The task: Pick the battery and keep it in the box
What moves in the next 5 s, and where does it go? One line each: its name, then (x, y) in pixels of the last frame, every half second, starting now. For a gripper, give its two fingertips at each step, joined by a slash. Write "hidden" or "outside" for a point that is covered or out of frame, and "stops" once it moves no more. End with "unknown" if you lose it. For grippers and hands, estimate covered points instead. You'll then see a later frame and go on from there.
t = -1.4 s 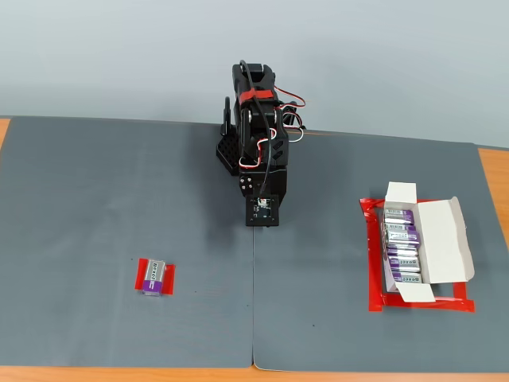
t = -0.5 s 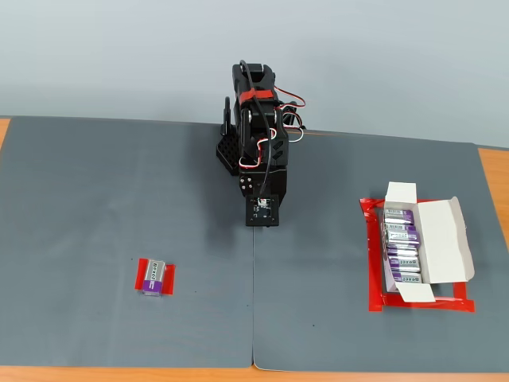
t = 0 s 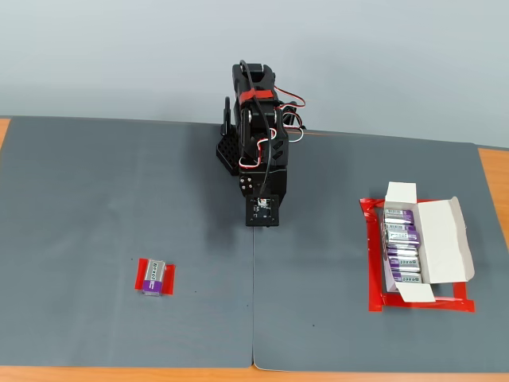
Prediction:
gripper: (255, 230)/(255, 230) (256, 230)/(256, 230) (256, 228)/(256, 228) (255, 229)/(255, 228) (216, 233)/(216, 233) (158, 244)/(158, 243) (148, 260)/(151, 256) (154, 271)/(167, 250) (156, 281)/(168, 259) (157, 284)/(169, 261) (157, 286)/(169, 263)

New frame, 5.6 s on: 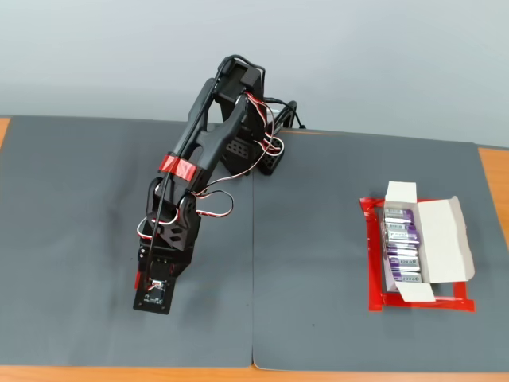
purple and silver 9V battery: hidden hidden hidden hidden hidden (365, 259) (401, 244) (424, 247) (420, 249) (409, 252) (408, 260)
gripper: (157, 287)/(163, 276) (157, 286)/(161, 278) (153, 288)/(158, 281) (177, 280)/(181, 275) (263, 286)/(261, 281) (363, 267)/(356, 263) (409, 244)/(398, 242) (433, 254)/(421, 252) (430, 255)/(418, 253) (414, 260)/(403, 257) (422, 263)/(411, 261)

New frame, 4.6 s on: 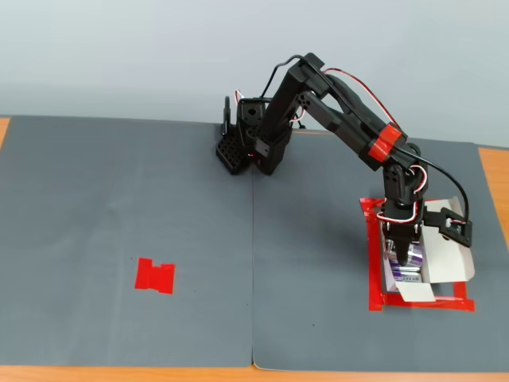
purple and silver 9V battery: (406, 253) (408, 261) (410, 270) stops
gripper: (413, 260)/(402, 257) (423, 263)/(412, 261) (422, 263)/(399, 259) (422, 263)/(411, 261) (420, 253)/(420, 253) (376, 235)/(376, 235) (295, 210)/(295, 210) (268, 217)/(268, 217) (254, 238)/(254, 238) (253, 242)/(253, 242) (251, 229)/(251, 229)

